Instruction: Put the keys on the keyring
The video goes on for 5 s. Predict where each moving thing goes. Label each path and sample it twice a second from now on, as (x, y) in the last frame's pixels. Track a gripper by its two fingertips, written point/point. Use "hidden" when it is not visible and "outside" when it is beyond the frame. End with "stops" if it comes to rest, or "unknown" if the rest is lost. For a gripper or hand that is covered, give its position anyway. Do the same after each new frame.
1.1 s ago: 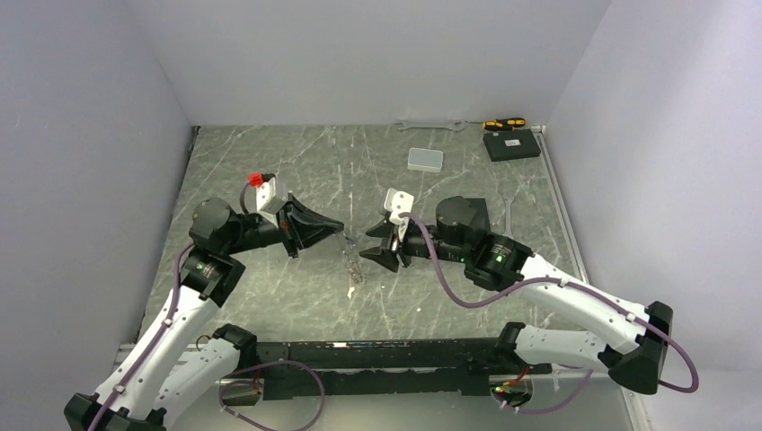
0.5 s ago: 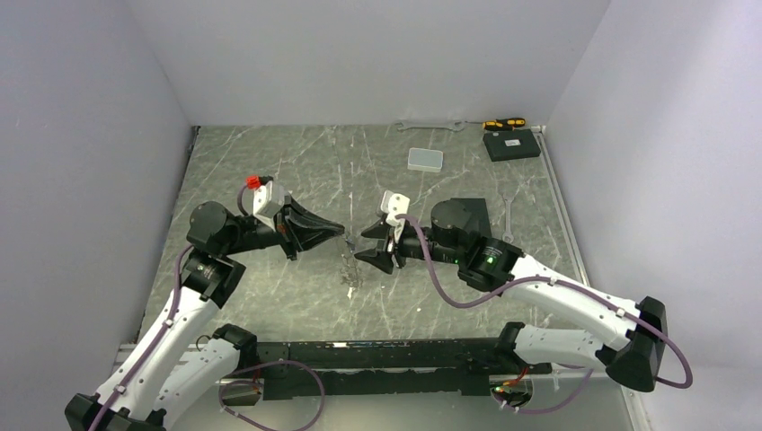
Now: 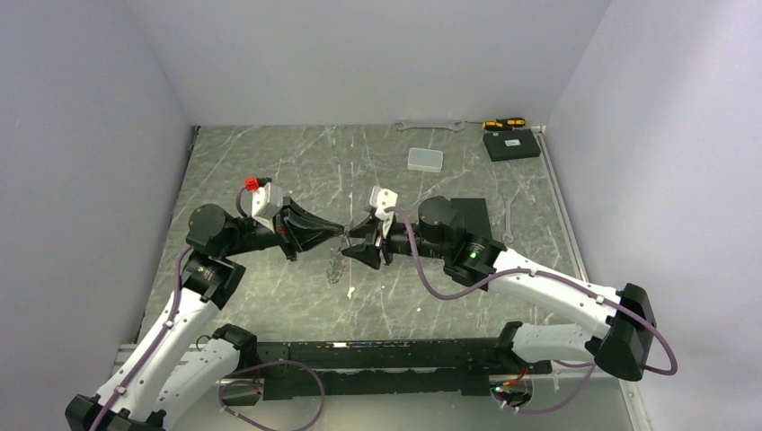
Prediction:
large metal keyring disc: (338, 257) (338, 258) (346, 256) (349, 251) (308, 211) (310, 196) (336, 228) (345, 237) stops
blue-headed key: (345, 240) (346, 238) (346, 230) (346, 223) hidden hidden hidden hidden (376, 268) stops
robot's left gripper: (343, 228)/(343, 228) (342, 229)/(342, 229) (340, 228)/(341, 233) (318, 209)/(334, 244) (270, 198)/(304, 221) (247, 199)/(286, 215) stops
robot's right gripper: (342, 251)/(347, 234) (343, 244)/(346, 237) (352, 244)/(354, 237) (341, 229)/(344, 222) (304, 190)/(308, 184) (320, 205)/(323, 200) (359, 253)/(363, 249) (374, 270)/(379, 265) (374, 263)/(397, 243) (353, 267)/(368, 253) (349, 281)/(362, 269)

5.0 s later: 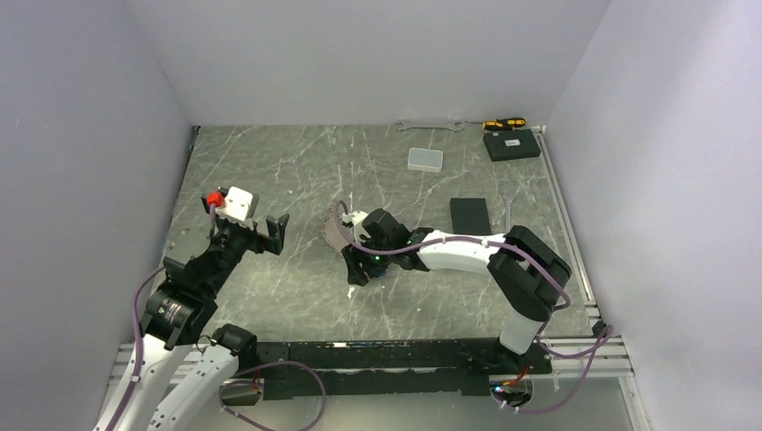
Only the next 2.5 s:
robot's right gripper: (349, 281)/(362, 269) (348, 282)/(361, 271) (348, 283)/(361, 271) (345, 280)/(357, 268) (373, 281)/(390, 267) (392, 209)/(428, 196)

